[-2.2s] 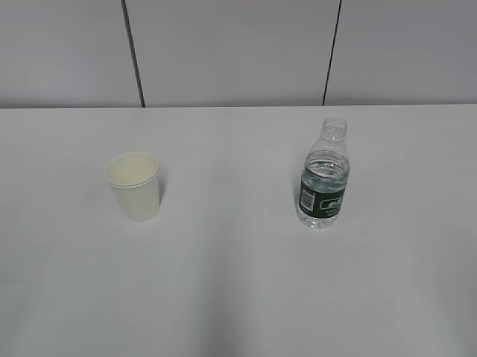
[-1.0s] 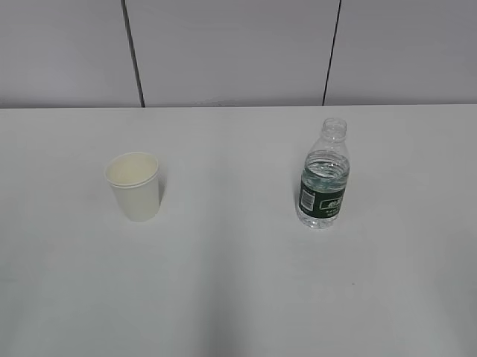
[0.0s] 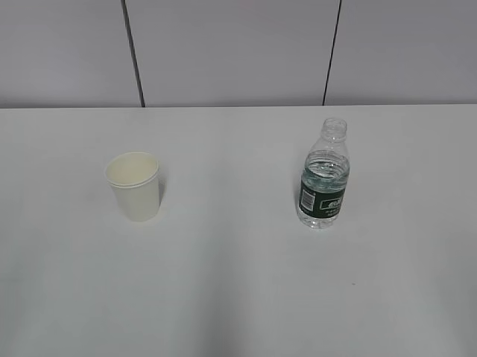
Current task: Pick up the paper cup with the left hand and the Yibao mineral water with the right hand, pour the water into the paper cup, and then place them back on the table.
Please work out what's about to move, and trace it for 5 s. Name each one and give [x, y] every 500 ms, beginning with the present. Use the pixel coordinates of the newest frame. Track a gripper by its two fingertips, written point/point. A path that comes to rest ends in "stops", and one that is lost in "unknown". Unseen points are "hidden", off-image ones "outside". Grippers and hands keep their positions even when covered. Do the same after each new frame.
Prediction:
robot's left gripper: outside outside outside outside outside outside outside/[31, 253] [39, 202]/[79, 203] [76, 210]/[114, 214] [69, 202]/[108, 205] [95, 204]/[133, 210]

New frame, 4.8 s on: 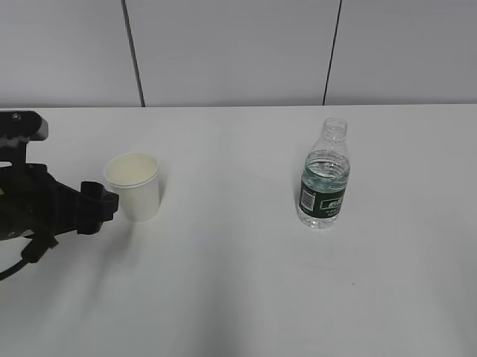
white paper cup: [134, 186] [134, 186] [134, 186] [134, 186] [134, 186] [134, 186] [134, 186] [134, 186] [134, 185] [135, 184] [146, 186]
robot's left gripper: [70, 198]/[109, 201] [105, 204]/[142, 211] [107, 209]/[143, 216] [105, 196]/[144, 203] [105, 194]/[145, 202] [118, 189]/[156, 197] [119, 204]/[155, 212] [123, 190]/[159, 197] [125, 190]/[152, 194] [128, 190]/[150, 194] [140, 191]/[161, 197]

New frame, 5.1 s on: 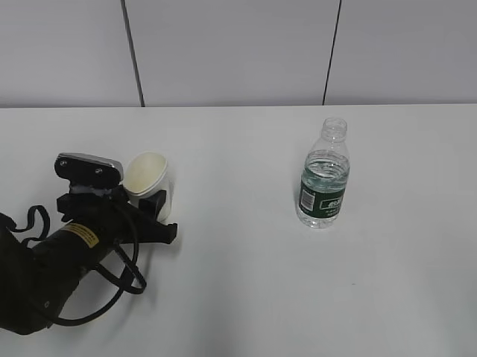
robot's right gripper: outside outside outside outside [471, 81]/outside [394, 158]/[433, 143] [363, 206]/[395, 191] [360, 215]/[392, 200] [355, 212]/[389, 197] [344, 208]/[375, 193] [333, 201]/[363, 184]

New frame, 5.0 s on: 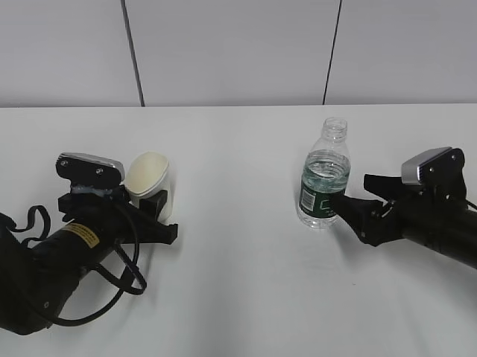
white paper cup: [149, 187] [149, 187] [149, 187] [149, 187] [149, 187] [159, 190] [173, 196] [192, 196] [205, 197] [213, 202] [222, 207]
clear water bottle with green label: [324, 177] [324, 177] [323, 176] [323, 176] [324, 176] [324, 176] [322, 175] [319, 172] [323, 162] [329, 146] [334, 134]
robot's left gripper: [143, 192]/[164, 197] [143, 192]/[163, 197] [143, 192]/[163, 197] [143, 192]/[163, 197] [143, 192]/[163, 197] [151, 193]/[171, 200] [165, 197]/[183, 205] [184, 206]/[202, 214] [201, 185]/[217, 195] [210, 193]/[226, 205] [220, 209]/[235, 222]
robot's right gripper: [333, 201]/[363, 184] [315, 206]/[342, 187] [309, 195]/[336, 178] [303, 191]/[331, 175] [307, 189]/[329, 176] [307, 188]/[329, 176] [306, 190]/[328, 176] [303, 184]/[324, 167] [307, 177]/[327, 157] [315, 161]/[336, 140] [316, 154]/[337, 131]

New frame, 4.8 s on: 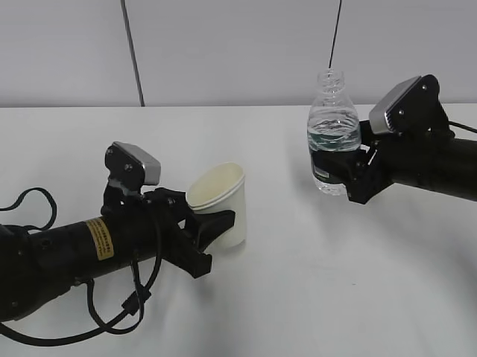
white paper cup: [219, 206] [228, 210] [235, 211] [243, 189] [252, 168] [261, 154] [267, 145] [272, 138] [275, 135] [274, 138] [278, 141]
clear water bottle with green label: [333, 136] [335, 130] [338, 126] [336, 112] [334, 95] [330, 83] [328, 84] [328, 81] [330, 83] [332, 83] [334, 84]
robot's left gripper: [214, 206]/[230, 218] [230, 204]/[244, 218] [228, 210]/[242, 224] [232, 183]/[247, 197] [246, 166]/[260, 180] [252, 150]/[266, 165] [259, 148]/[272, 163] [264, 138]/[277, 153] [267, 134]/[280, 149] [266, 135]/[279, 151] [269, 138]/[282, 154]
robot's right gripper: [316, 155]/[338, 133] [319, 153]/[340, 130] [323, 147]/[343, 123] [324, 136]/[344, 111] [319, 118]/[339, 91] [318, 107]/[336, 75] [318, 106]/[334, 73] [319, 105]/[332, 68] [320, 105]/[331, 68] stops

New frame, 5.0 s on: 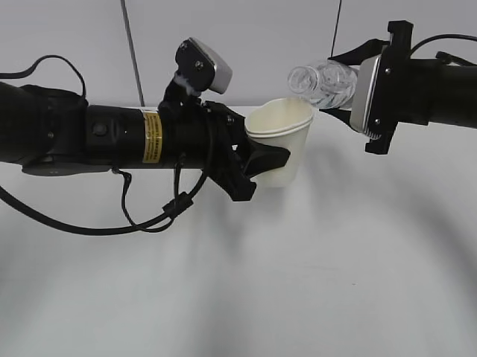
white paper cup: [279, 141] [280, 142] [283, 144] [286, 146] [287, 145] [287, 145] [289, 146] [291, 147] [294, 148] stops
clear water bottle with green label: [334, 84] [333, 82] [334, 81] [335, 80] [336, 76] [337, 73] stops
robot's left gripper: [270, 139]/[283, 155] [271, 139]/[284, 155] [271, 139]/[284, 155] [277, 143]/[290, 159] [278, 142]/[291, 158] [278, 141]/[291, 158] [281, 143]/[294, 159] [285, 144]/[298, 161] stops
robot's right gripper: [323, 104]/[329, 65] [324, 102]/[329, 62] [325, 101]/[329, 61] [326, 99]/[329, 60] [328, 92]/[331, 52] [330, 88]/[331, 48] [331, 86]/[331, 46] stops

